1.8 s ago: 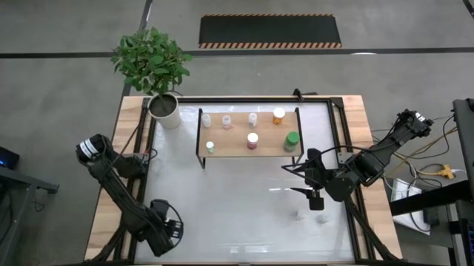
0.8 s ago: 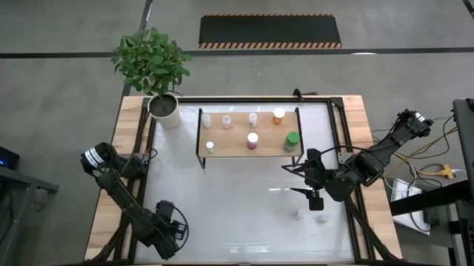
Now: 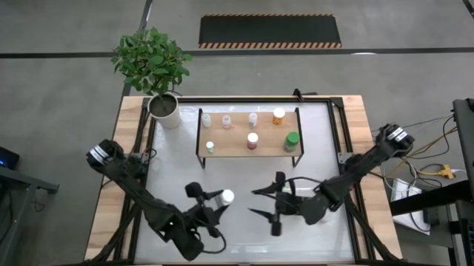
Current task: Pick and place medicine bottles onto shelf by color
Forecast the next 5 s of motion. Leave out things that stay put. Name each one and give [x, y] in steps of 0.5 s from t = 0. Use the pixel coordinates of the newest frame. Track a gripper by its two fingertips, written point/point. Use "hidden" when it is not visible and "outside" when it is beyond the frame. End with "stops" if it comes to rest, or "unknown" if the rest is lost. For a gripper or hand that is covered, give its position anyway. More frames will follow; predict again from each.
large white medicine bottle: [224, 198] [231, 200] [232, 195] [233, 194] [234, 194] [240, 199] [245, 193] [245, 174] [238, 161] [232, 148] [228, 143]
robot's left gripper: [223, 192]/[227, 203] [229, 195]/[234, 205] [229, 191]/[235, 200] [230, 187]/[236, 197] [230, 187]/[236, 197] [229, 190]/[237, 206] [225, 202]/[226, 222] [216, 184]/[219, 204] [203, 165]/[209, 185] [194, 156]/[201, 176] [195, 156]/[201, 176]
robot's right gripper: [250, 208]/[252, 193] [238, 209]/[242, 195] [233, 207]/[239, 193] [229, 197]/[236, 184] [231, 196]/[235, 187] [232, 199]/[236, 189] [245, 204]/[245, 193] [245, 175]/[241, 165] [235, 144]/[230, 135] [228, 142]/[224, 134] [227, 146]/[223, 139]

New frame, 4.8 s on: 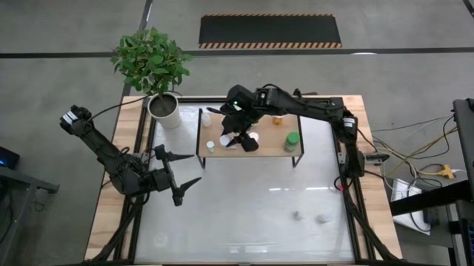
robot's left gripper: [194, 156]/[201, 176] [195, 156]/[201, 176] [195, 156]/[201, 176] [197, 153]/[204, 173] [209, 130]/[215, 146] [217, 135]/[218, 137] [228, 130]/[228, 130] stops
robot's right gripper: [227, 145]/[223, 138] [228, 147]/[224, 139] [230, 146]/[225, 135] [241, 145]/[237, 136] [254, 133]/[254, 133] [241, 136]/[241, 136] [238, 136]/[238, 136] [234, 140]/[234, 140] stops

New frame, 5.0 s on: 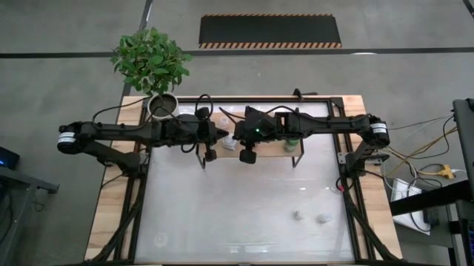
robot's left gripper: [228, 132]/[228, 132] [228, 134]/[228, 134] [228, 135]/[228, 135] [221, 125]/[221, 125] [225, 119]/[225, 119] [225, 115]/[225, 115] [223, 110]/[223, 110] [225, 115]/[225, 115] [222, 111]/[222, 111] [223, 120]/[223, 120] [228, 151]/[228, 151]
robot's right gripper: [233, 138]/[233, 138] [234, 135]/[234, 135] [235, 135]/[235, 135] [248, 130]/[248, 130] [266, 128]/[266, 128] [271, 132]/[271, 132] [272, 132]/[272, 132] [272, 133]/[272, 133] [272, 133]/[272, 133] [270, 138]/[270, 137] [285, 188]/[285, 188]

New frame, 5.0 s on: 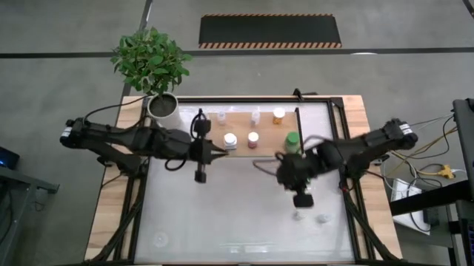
small translucent white bottle: [298, 216] hidden hidden hidden hidden hidden hidden [270, 164] [258, 143] [243, 117] [241, 116]
robot's left gripper: [228, 151]/[228, 151] [235, 167]/[235, 167] [236, 169]/[236, 169] [236, 167]/[236, 167] [236, 165]/[236, 165] [236, 165]/[236, 165] [235, 165]/[235, 165] [224, 164]/[224, 164] [218, 155]/[218, 155] [213, 151]/[213, 151] [212, 150]/[212, 150]
robot's right gripper: [285, 188]/[285, 188] [278, 222]/[278, 222] [293, 215]/[291, 203] [305, 217]/[303, 202] [304, 225]/[303, 212] [301, 221]/[301, 212] [300, 219]/[300, 211] [275, 185]/[276, 177] [253, 136]/[254, 129] [244, 116]/[245, 109] [241, 117]/[242, 111]

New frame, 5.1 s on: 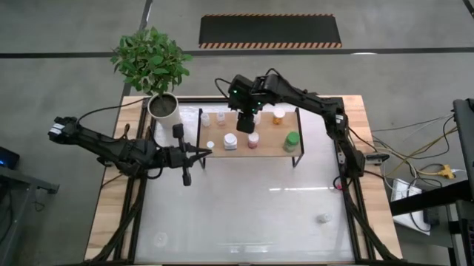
robot's left gripper: [212, 150]/[212, 150] [212, 150]/[212, 150] [212, 150]/[212, 150] [212, 150]/[212, 150] [212, 150]/[212, 150] [219, 153]/[219, 153] [223, 145]/[223, 145] [222, 137]/[222, 137] [224, 133]/[224, 133] [226, 132]/[226, 132] [232, 129]/[232, 129]
robot's right gripper: [241, 117]/[242, 111] [241, 118]/[242, 112] [242, 120]/[243, 114] [240, 120]/[242, 112] [241, 116]/[244, 107] [256, 133]/[257, 124] [269, 157]/[269, 153] [271, 160]/[271, 158] stops

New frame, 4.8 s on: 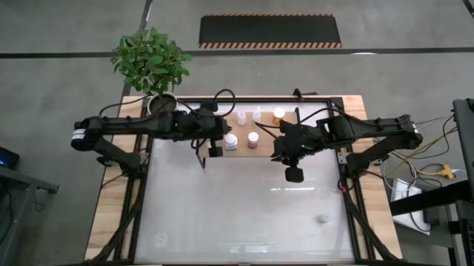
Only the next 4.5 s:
robot's left gripper: [231, 127]/[231, 127] [234, 132]/[234, 132] [234, 136]/[234, 136] [234, 139]/[234, 139] [235, 136]/[235, 136] [235, 131]/[235, 131] [235, 134]/[235, 134] [236, 142]/[236, 142] [233, 162]/[233, 162] [233, 161]/[233, 161]
robot's right gripper: [272, 160]/[271, 158] [273, 160]/[273, 159] [273, 161]/[273, 159] [273, 161]/[273, 159] [273, 161]/[273, 159] [274, 161]/[274, 159] [275, 161]/[274, 159] [273, 161]/[272, 159] [253, 142]/[253, 140] [253, 135]/[253, 133]

